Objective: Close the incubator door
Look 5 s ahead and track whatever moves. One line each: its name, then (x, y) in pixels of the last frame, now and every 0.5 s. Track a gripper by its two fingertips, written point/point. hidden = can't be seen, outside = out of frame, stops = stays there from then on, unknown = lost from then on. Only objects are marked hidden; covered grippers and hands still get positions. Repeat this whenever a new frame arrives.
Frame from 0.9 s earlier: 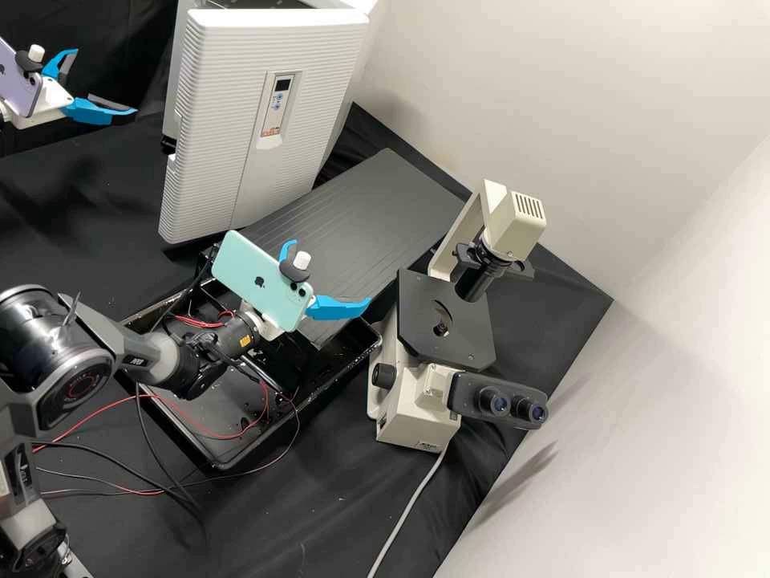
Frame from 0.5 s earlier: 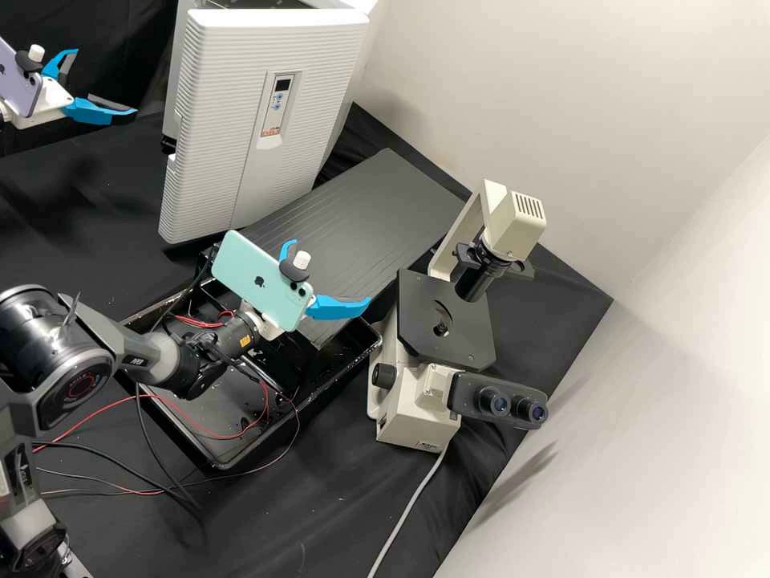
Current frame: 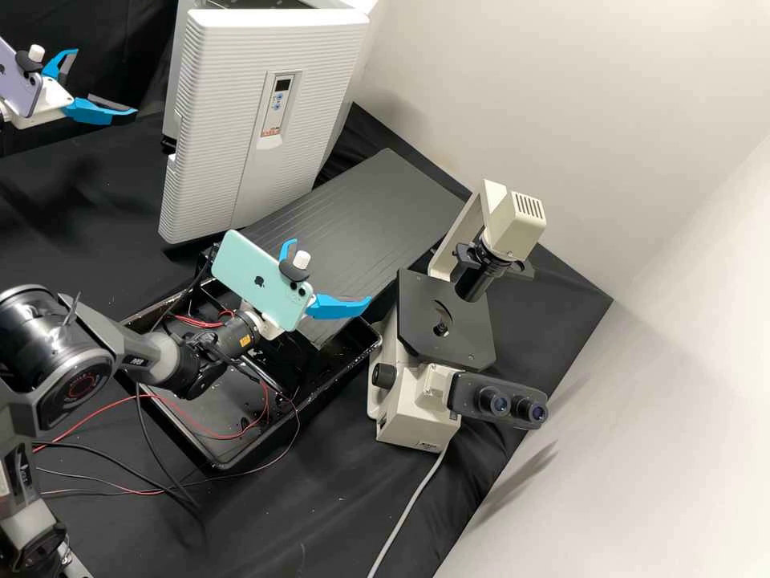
white ribbed incubator door: (256, 118) (256, 118) (256, 118) (256, 118) (256, 118) (256, 118) (256, 118) (256, 118) (256, 118) (254, 116) (245, 104)
robot's right gripper: (367, 302)/(300, 246) (357, 279)/(323, 251) (357, 278)/(323, 250) (366, 263)/(332, 235) (376, 225)/(339, 199) (384, 182)/(346, 161) (383, 154)/(345, 137) (391, 124)/(353, 111) (397, 94)/(360, 83) (386, 89)/(350, 80) (358, 61)/(322, 56)

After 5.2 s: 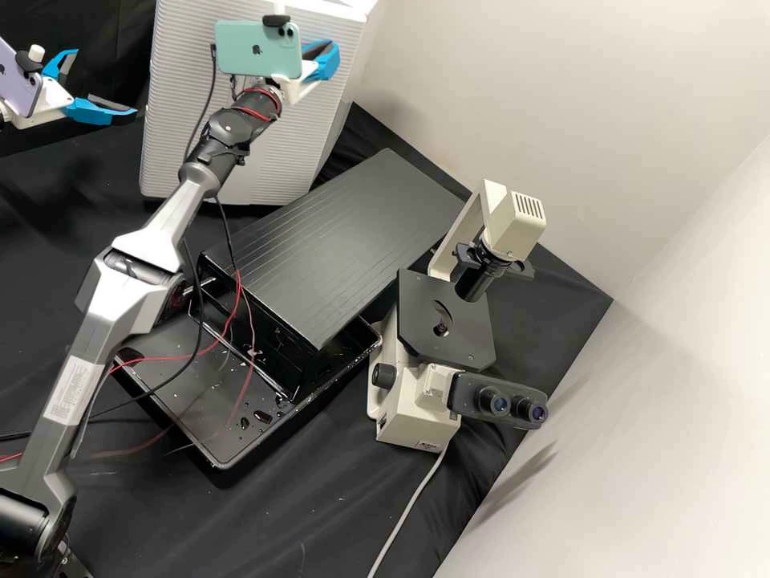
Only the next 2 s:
white ribbed incubator door: (241, 100) (248, 83) stops
robot's right gripper: (348, 44)/(310, 38) (317, 16)/(276, 11) (333, 20)/(249, 8) (327, 48)/(243, 36) (328, 71)/(237, 40)

